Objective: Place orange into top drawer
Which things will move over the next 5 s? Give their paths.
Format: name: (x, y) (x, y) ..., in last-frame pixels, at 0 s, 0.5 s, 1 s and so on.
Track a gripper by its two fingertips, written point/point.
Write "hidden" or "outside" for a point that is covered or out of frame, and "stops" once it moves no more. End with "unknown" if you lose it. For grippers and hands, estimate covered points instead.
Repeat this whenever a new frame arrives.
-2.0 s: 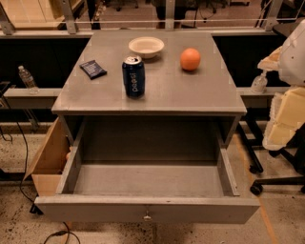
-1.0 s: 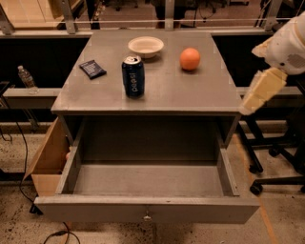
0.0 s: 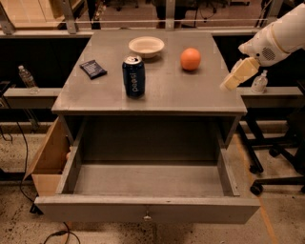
orange: (190, 59) (190, 59) (190, 59) (190, 59) (190, 59) (189, 60) (186, 61) (187, 61) (190, 58) (194, 53) (196, 43)
robot gripper with yellow fingers: (224, 88)/(239, 48) (209, 79)/(230, 40) (193, 71)/(219, 33) (182, 69)/(208, 33) (176, 69)/(202, 35) (176, 67)/(197, 41) (178, 65)/(188, 52) (179, 65)/(189, 53) (182, 63)/(192, 50) (187, 58)/(197, 43) (190, 49)/(199, 31)

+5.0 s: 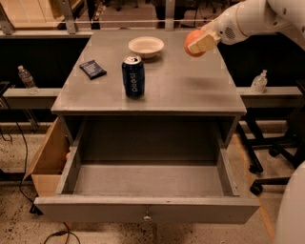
orange: (196, 43) (191, 57) (191, 62) (188, 69) (184, 81) (180, 103) (178, 116) (171, 128) (165, 142) (157, 156) (146, 167)
robot gripper with yellow fingers: (190, 49)/(199, 31) (187, 63)/(194, 43) (187, 67)/(193, 48) (185, 75)/(188, 52) (183, 89)/(182, 63) (179, 112)/(177, 85) (177, 125)/(174, 98) (171, 137)/(169, 110) (164, 151)/(163, 124) (156, 165)/(156, 139) (145, 176)/(146, 151)

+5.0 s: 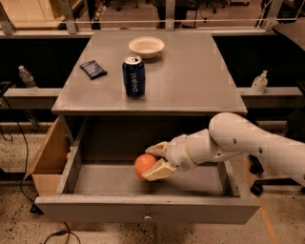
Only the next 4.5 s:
orange: (146, 167) (143, 169) (142, 170) (141, 171) (141, 175) (132, 172) (140, 176) stops
robot gripper with yellow fingers: (145, 176)/(146, 151) (141, 178)/(143, 154) (140, 179)/(142, 155) (138, 180)/(141, 156) (138, 183)/(140, 159) (141, 193)/(149, 142) (143, 192)/(151, 138) (151, 187)/(159, 131) (159, 182)/(167, 124) (164, 179)/(173, 119)

